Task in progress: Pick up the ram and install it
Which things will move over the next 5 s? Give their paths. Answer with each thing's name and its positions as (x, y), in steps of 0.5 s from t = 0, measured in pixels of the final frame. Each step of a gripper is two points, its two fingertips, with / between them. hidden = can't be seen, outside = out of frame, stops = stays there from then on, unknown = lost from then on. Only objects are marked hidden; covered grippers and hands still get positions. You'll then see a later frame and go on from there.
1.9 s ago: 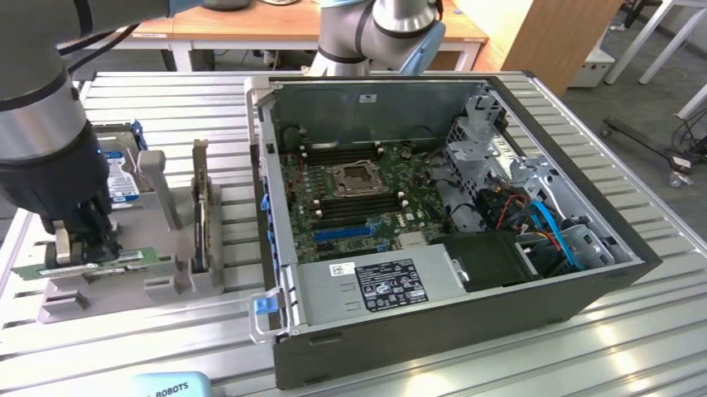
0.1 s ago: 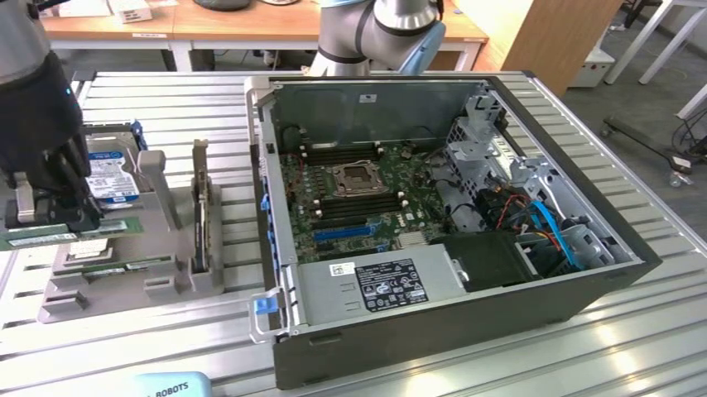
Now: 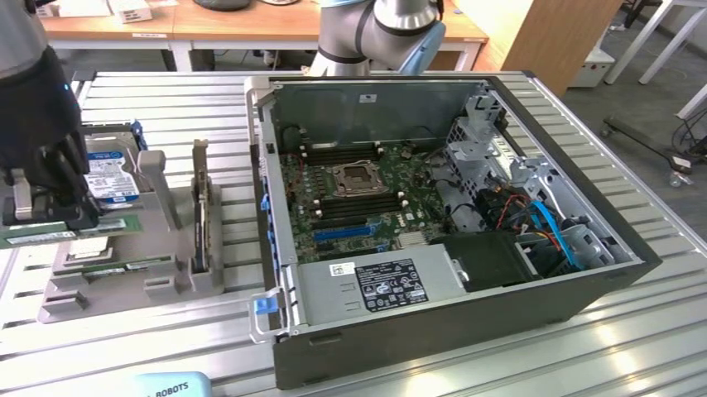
green RAM stick: (64, 230) (58, 219) (52, 210) (45, 201) (40, 192) (34, 183) (30, 175) (27, 170) stops
gripper: (86, 224)/(86, 225) (79, 213)/(79, 215) (72, 203)/(72, 204) (65, 192)/(65, 193) (59, 182)/(59, 184) (53, 174)/(53, 175) (48, 166)/(48, 167) (44, 159)/(43, 161) (41, 154)/(40, 155) stops

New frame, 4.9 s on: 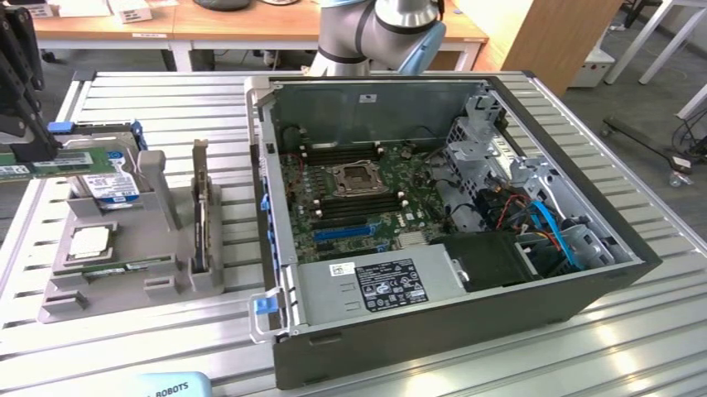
green RAM stick: (24, 165) (28, 165) (32, 165) (34, 165) (36, 165) (39, 165) (42, 165) (45, 165) (49, 164) (58, 164) (66, 164)
gripper: (41, 154)/(41, 155) (46, 154)/(45, 155) (48, 153)/(48, 155) (51, 153)/(50, 155) (53, 153)/(52, 155) (56, 153)/(55, 154) (58, 153)/(58, 154) (61, 153)/(61, 154) (67, 152)/(67, 154) (79, 152)/(79, 153) (91, 151)/(91, 152)

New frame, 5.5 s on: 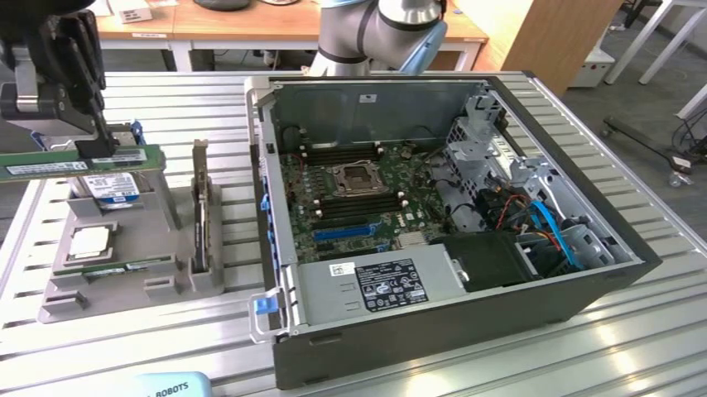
green RAM stick: (74, 163) (80, 163) (85, 162) (91, 162) (97, 161) (104, 160) (113, 159) (122, 158) (131, 158) (140, 157) (148, 157)
gripper: (100, 150)/(100, 152) (108, 150)/(107, 151) (115, 149)/(114, 151) (122, 149)/(122, 151) (129, 149)/(128, 150) (137, 148)/(137, 150) (146, 148)/(146, 149) (155, 147)/(154, 149) (163, 147)/(163, 148) (171, 146)/(171, 148) (179, 146)/(179, 147)

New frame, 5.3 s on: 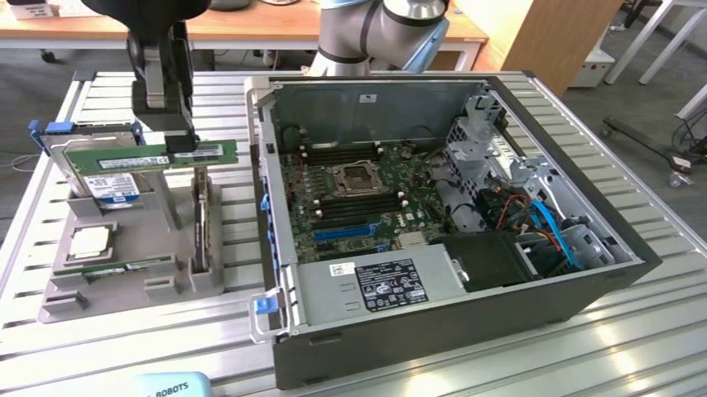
green RAM stick: (152, 157) (159, 157) (168, 156) (177, 155) (187, 154) (201, 154) (217, 153) (235, 151) (249, 151) (259, 150) (267, 150)
gripper: (183, 146)/(183, 147) (190, 145)/(190, 147) (196, 145)/(196, 146) (204, 144)/(204, 146) (216, 144)/(216, 145) (229, 143)/(229, 144) (242, 142)/(242, 143) (262, 141)/(262, 142) (276, 140)/(276, 141) (285, 139)/(285, 141) (292, 139)/(292, 140)

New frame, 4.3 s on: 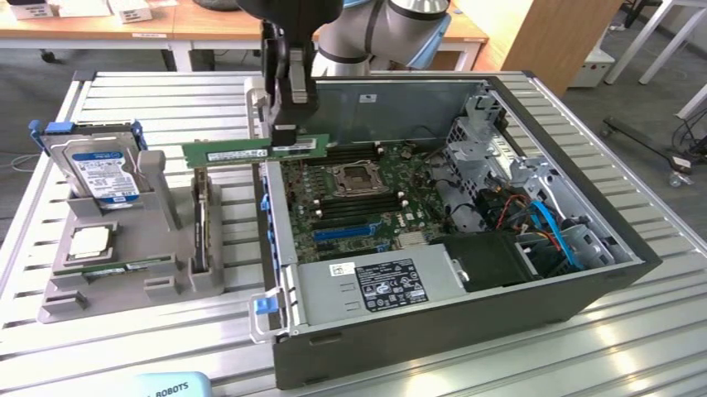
green RAM stick: (256, 150) (264, 150) (271, 149) (278, 149) (287, 148) (295, 148) (303, 148) (311, 147) (319, 147) (328, 146) (336, 146)
gripper: (281, 140)/(282, 141) (289, 139)/(290, 140) (297, 139)/(297, 140) (304, 138)/(304, 139) (312, 138)/(312, 139) (319, 137)/(320, 138) (326, 137)/(327, 138) (335, 136)/(335, 138) (343, 136)/(343, 137) (351, 135)/(352, 136) (359, 135)/(360, 136)

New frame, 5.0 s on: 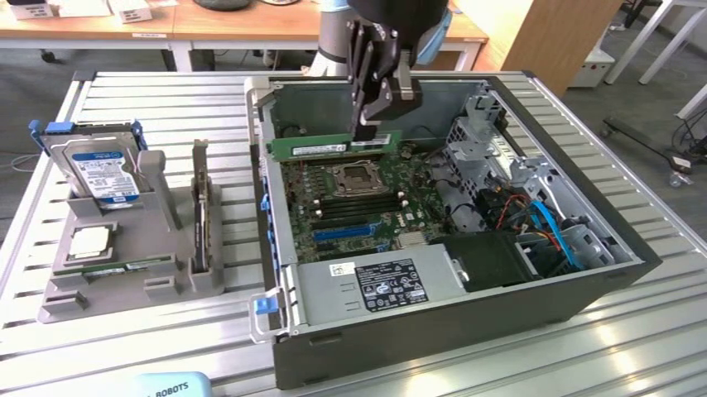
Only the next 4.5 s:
green RAM stick: (336, 146) (343, 145) (351, 144) (357, 144) (363, 143) (369, 143) (374, 143) (379, 143) (384, 143) (388, 142)
gripper: (359, 135)/(360, 136) (367, 134)/(368, 135) (374, 134)/(375, 135) (381, 134)/(381, 135) (386, 133)/(387, 134) (392, 133)/(392, 134) (397, 132)/(398, 134) (402, 132)/(402, 133) (407, 132)/(408, 133) (413, 132)/(413, 133)

